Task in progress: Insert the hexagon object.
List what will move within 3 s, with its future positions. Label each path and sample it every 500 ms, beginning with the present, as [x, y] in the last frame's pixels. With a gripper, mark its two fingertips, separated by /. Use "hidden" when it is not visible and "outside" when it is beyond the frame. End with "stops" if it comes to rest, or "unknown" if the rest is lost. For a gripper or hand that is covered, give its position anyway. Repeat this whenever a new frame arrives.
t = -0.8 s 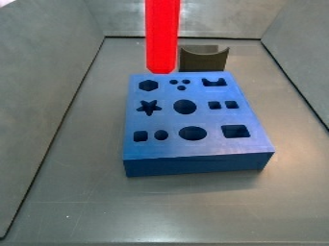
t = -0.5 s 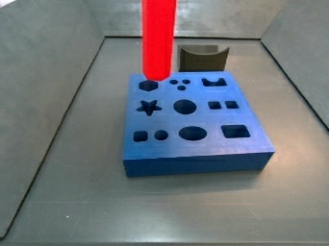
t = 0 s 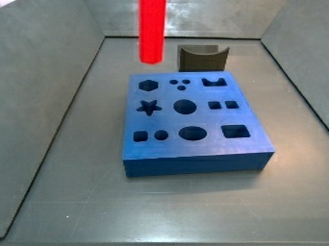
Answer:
red hexagonal peg: [152, 13] [150, 13] [151, 32] [147, 41] [145, 50] [144, 58] [144, 66]
robot gripper: outside outside [139, 9]/[162, 15] [135, 20]/[158, 26] [133, 29]/[156, 35] [132, 38]/[154, 44] [134, 45]/[154, 52]

